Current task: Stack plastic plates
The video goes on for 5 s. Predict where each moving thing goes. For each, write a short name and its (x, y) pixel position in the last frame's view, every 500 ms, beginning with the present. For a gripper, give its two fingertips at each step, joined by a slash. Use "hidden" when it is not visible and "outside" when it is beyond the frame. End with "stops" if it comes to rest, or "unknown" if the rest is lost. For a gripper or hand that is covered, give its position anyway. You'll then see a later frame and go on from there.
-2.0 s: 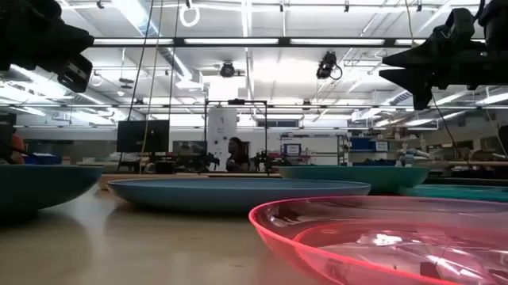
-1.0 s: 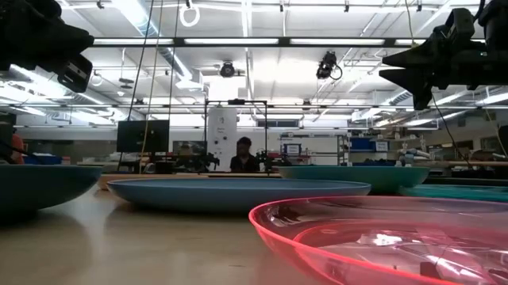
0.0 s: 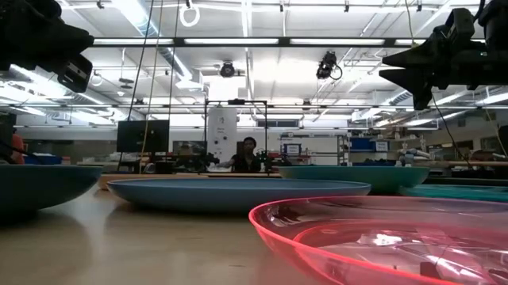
robot's left gripper: (91, 39)/(86, 35) (91, 39)/(86, 35) (92, 35)/(87, 31) outside outside outside (115, 18)/(113, 13) (135, 32)/(132, 20) (149, 32)/(147, 20) (157, 36)/(157, 23) (159, 36)/(160, 24)
robot's right gripper: (381, 61)/(378, 73) (381, 61)/(378, 73) (381, 61)/(378, 73) (381, 61)/(378, 73) (381, 61)/(378, 73) (381, 62)/(378, 72) (392, 19)/(387, 32) (382, 23)/(377, 36) (333, 68)/(334, 77) (325, 105)/(324, 108) (346, 148)/(339, 144)

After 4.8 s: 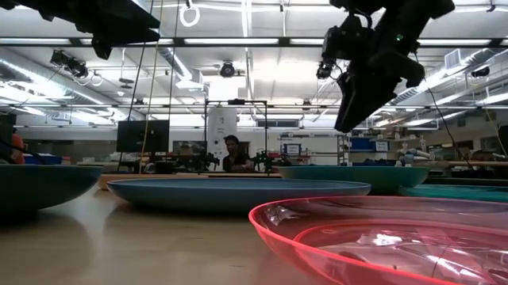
green plastic plate: (354, 179) (354, 179) (352, 176) (329, 159) (271, 144) (248, 159) (230, 171) stops
robot's left gripper: (159, 36)/(160, 24) (158, 41)/(158, 29) (157, 42)/(158, 30) (157, 44)/(157, 32) (160, 48)/(161, 37) (161, 50)/(162, 39) (160, 51)/(161, 40) (119, 77)/(112, 56) (45, 136)/(38, 126) (14, 178)/(5, 176) (21, 150)/(10, 148)
robot's right gripper: (342, 132)/(337, 130) (358, 172)/(351, 165) (362, 179)/(359, 176) (356, 151)/(355, 150) (352, 140)/(349, 139) (343, 171)/(338, 169) (355, 161)/(328, 152) (355, 99)/(332, 96) (365, 106)/(341, 102) (365, 104)/(341, 102) (362, 103)/(338, 100)

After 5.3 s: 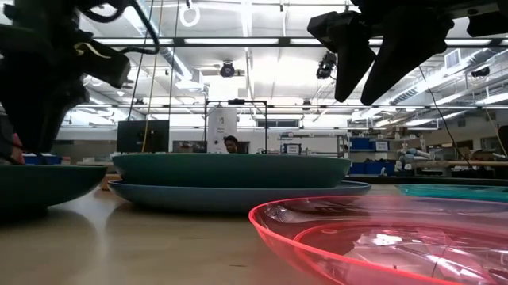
dark green plastic plate: (43, 186) (46, 136) (44, 184) (44, 186) (44, 186) (40, 181) (33, 135) (75, 46) (143, 61) (219, 122) hidden
robot's left gripper: (44, 152)/(34, 151) (30, 183)/(18, 183) (32, 168)/(22, 165) (28, 165)/(18, 161) (25, 185)/(13, 183) (6, 180)/(4, 179) outside (60, 76)/(60, 74) (171, 99)/(171, 98) (206, 146)/(206, 146) (201, 156)/(204, 153)
robot's right gripper: (364, 103)/(340, 100) (369, 104)/(345, 102) (365, 101)/(340, 99) (365, 101)/(340, 99) (365, 101)/(340, 99) (364, 101)/(340, 99) (366, 104)/(343, 102) (365, 86)/(346, 84) (361, 82)/(346, 81) stops

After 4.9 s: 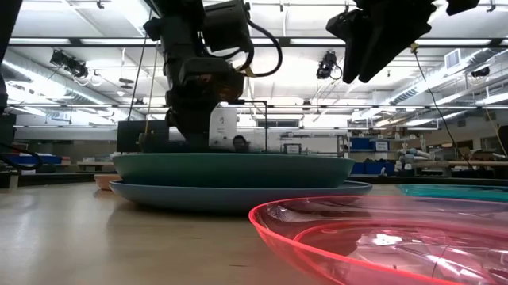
peach plastic plate: (152, 182) (152, 182) (152, 182) (152, 182) (148, 167) (183, 139) (224, 115) (234, 121) hidden hidden hidden
robot's left gripper: (202, 157)/(204, 155) (177, 135)/(177, 134) (135, 157)/(126, 161) (131, 182)/(123, 186) (115, 176)/(114, 176) (151, 119)/(150, 119) (198, 109)/(196, 109) (176, 124)/(173, 124) (186, 128)/(170, 128) (195, 114)/(182, 117) (213, 120)/(204, 123)
robot's right gripper: (362, 80)/(347, 82) (364, 78)/(349, 80) (366, 69)/(349, 72) (366, 70)/(349, 72) (365, 69)/(348, 72) (364, 69)/(347, 71) (386, 85)/(369, 85) (387, 85)/(370, 85) (384, 83)/(367, 84) (384, 81)/(367, 83) (397, 72)/(378, 75)

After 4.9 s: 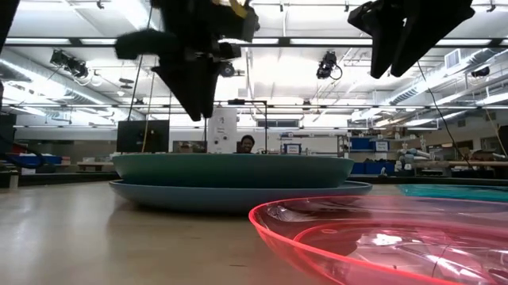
robot's left gripper: (208, 117)/(198, 120) (213, 134)/(207, 137) (217, 147)/(212, 150) (226, 145)/(222, 147) (229, 143)/(226, 146) (232, 143)/(229, 144) (227, 143)/(223, 146) (197, 152)/(192, 154) (190, 156)/(182, 159) (202, 160)/(193, 164) (213, 159)/(206, 161)
robot's right gripper: (394, 75)/(376, 77) (410, 89)/(390, 89) (418, 107)/(398, 106) (419, 101)/(398, 101) (417, 101)/(396, 101) (411, 97)/(390, 97) (410, 101)/(390, 100) (399, 102)/(380, 101) (398, 101)/(379, 100) stops

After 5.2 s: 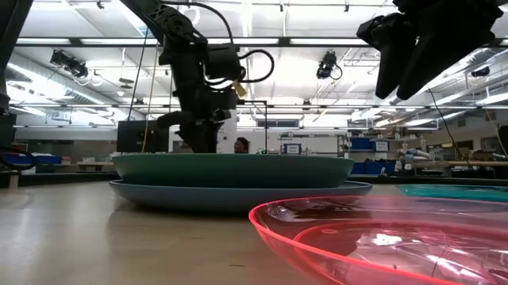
robot's left gripper: (213, 159)/(206, 162) (213, 174)/(204, 179) (210, 183)/(202, 188) (203, 182)/(202, 182) (214, 140)/(214, 140) (209, 112)/(209, 112) (189, 112)/(189, 112) (177, 147)/(170, 150) (228, 96)/(204, 103) (270, 97)/(230, 117) (290, 127)/(237, 155)
robot's right gripper: (399, 98)/(380, 98) (400, 119)/(380, 117) (396, 129)/(376, 127) (392, 127)/(372, 124) (394, 116)/(379, 112) (396, 116)/(381, 113) (395, 119)/(379, 117) stops

